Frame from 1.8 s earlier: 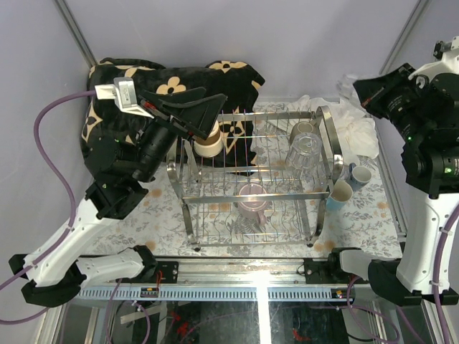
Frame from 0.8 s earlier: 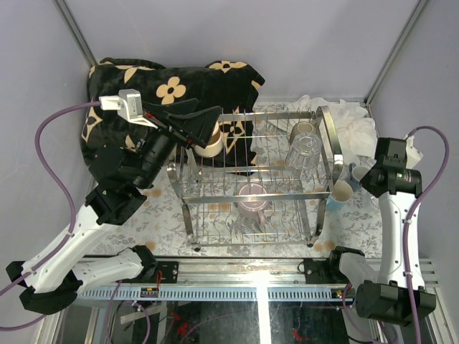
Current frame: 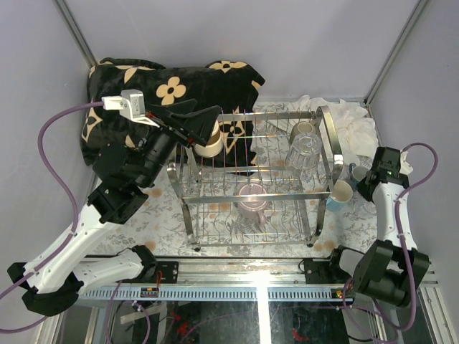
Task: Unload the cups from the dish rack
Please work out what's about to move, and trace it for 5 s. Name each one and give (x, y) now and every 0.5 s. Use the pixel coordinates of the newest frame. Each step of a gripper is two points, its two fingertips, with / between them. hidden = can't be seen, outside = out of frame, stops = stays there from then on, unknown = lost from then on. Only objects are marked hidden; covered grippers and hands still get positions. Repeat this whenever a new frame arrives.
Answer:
left gripper: (221, 108)/(196, 101) (220, 106)/(196, 100) (226, 106)/(202, 99) (231, 105)/(207, 99) (238, 106)/(215, 100) (276, 137)/(256, 117) (305, 162)/(289, 134) (317, 168)/(302, 138) (324, 163)/(308, 135) (327, 158)/(311, 133) (323, 155)/(306, 131)
right gripper: (356, 191)/(361, 196) (355, 192)/(365, 200) (357, 181)/(372, 196) (360, 171)/(377, 187) (364, 160)/(381, 178) (363, 140)/(375, 156) (361, 129)/(370, 143) (359, 129)/(368, 142) stops

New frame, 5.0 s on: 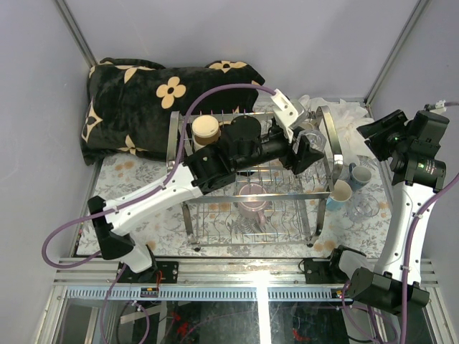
clear glass tumbler: (309, 148) (296, 132) (291, 114) (287, 96) (290, 87) (297, 82) (306, 87) (312, 89) (308, 91) (323, 81) (372, 115)
left gripper: (323, 155)/(306, 131) (313, 138)/(293, 116) (304, 113)/(285, 99) (295, 87)/(276, 81) (295, 75)/(277, 73) (302, 69)/(284, 68) (310, 75)/(292, 73) (315, 76)/(297, 75) (295, 78)/(277, 77) (244, 71)/(227, 68) (243, 84)/(224, 77)
right gripper: (356, 129)/(366, 142) (354, 118)/(362, 131) (339, 107)/(347, 113) (323, 96)/(331, 96) (316, 95)/(324, 91) (315, 99)/(323, 95) (317, 98)/(324, 93) (323, 92)/(328, 88) (319, 93)/(324, 89) (327, 81)/(332, 78) (365, 112)/(369, 111)

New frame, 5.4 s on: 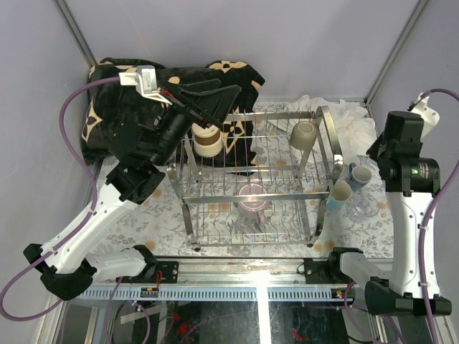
clear glass tumbler: (374, 166) (374, 186) (376, 189) (375, 191) (372, 192) (373, 193) (374, 193) (375, 192) (374, 194) stops
left gripper: (240, 87)/(220, 80) (244, 91)/(224, 84) (244, 92)/(224, 84) (249, 93)/(229, 86) (253, 94)/(233, 87) (254, 94)/(234, 87) (256, 94)/(236, 88) stops
right gripper: (366, 153)/(371, 155) (371, 168)/(375, 170) (372, 168)/(376, 172) (370, 170)/(375, 175) (364, 171)/(371, 177) (367, 172)/(373, 178) (369, 172)/(375, 179) (371, 170)/(377, 177) (369, 175)/(375, 181) (369, 179)/(375, 187) (369, 179)/(377, 191)

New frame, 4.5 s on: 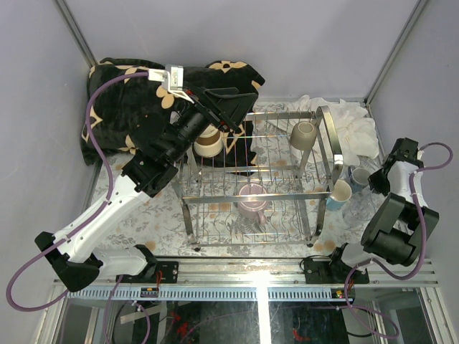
cream cup with brown band: (207, 137) (207, 137) (207, 137) (207, 137) (207, 137) (207, 137) (207, 137) (207, 137) (207, 137) (208, 138) (217, 142)
left gripper: (258, 95)/(238, 89) (258, 95)/(238, 89) (259, 94)/(239, 88) (263, 95)/(240, 89) (261, 100)/(236, 92) (261, 101)/(235, 93) (257, 101)/(231, 92) (239, 103)/(211, 92) (227, 116)/(198, 102) (227, 123)/(198, 109) (235, 135)/(206, 122)
right gripper: (369, 179)/(375, 188) (369, 179)/(377, 191) (381, 159)/(391, 174) (380, 92)/(392, 109) (349, 69)/(365, 87) (313, 69)/(330, 81) (293, 84)/(311, 94) (288, 100)/(306, 111) (286, 102)/(305, 114) (287, 105)/(305, 118) (286, 108)/(305, 121)

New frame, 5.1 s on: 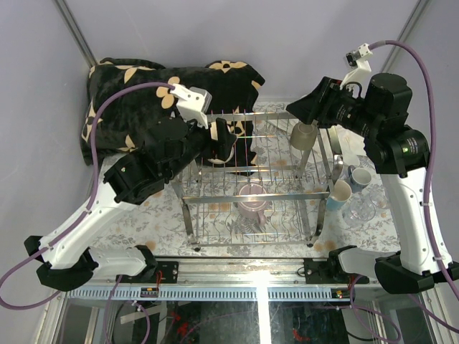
cream cup with brown band: (218, 143) (220, 132) (221, 121) (223, 111) (237, 92) (255, 91) (254, 88) (267, 91) (288, 87) (307, 74) (327, 61)
left gripper: (237, 137)/(207, 125) (236, 127)/(210, 117) (236, 116)/(213, 109) (235, 106)/(215, 101) (246, 86)/(227, 84) (263, 85)/(245, 82) (261, 82)/(243, 80) (273, 86)/(254, 83) (271, 91)/(252, 87) (250, 94)/(231, 88) (229, 97)/(210, 90)
right gripper: (286, 108)/(305, 121) (284, 107)/(300, 114) (283, 105)/(295, 106) (281, 104)/(291, 98) (276, 93)/(283, 91) (278, 94)/(285, 90) (279, 95)/(285, 91) (282, 96)/(287, 93) (291, 90)/(296, 87) (303, 78)/(308, 75) (315, 66)/(320, 63)

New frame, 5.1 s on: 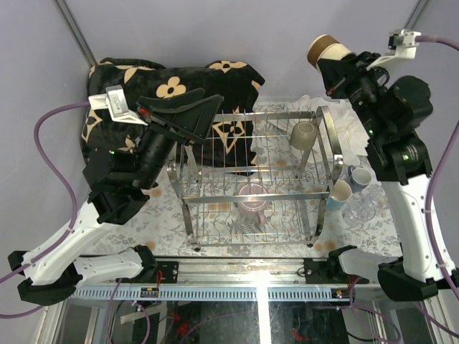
cream cup with brown band: (332, 57) (336, 75) (339, 92) (316, 108) (292, 120) (283, 132) (281, 135) (283, 136) stops
right gripper: (318, 62)/(323, 60) (326, 76)/(330, 76) (334, 89)/(338, 92) (312, 103)/(316, 106) (290, 114)/(294, 117) (280, 128)/(285, 129) (277, 131)/(283, 132) (278, 133)/(286, 134) (279, 132)/(292, 133) (287, 126)/(300, 127) (296, 119)/(308, 121)

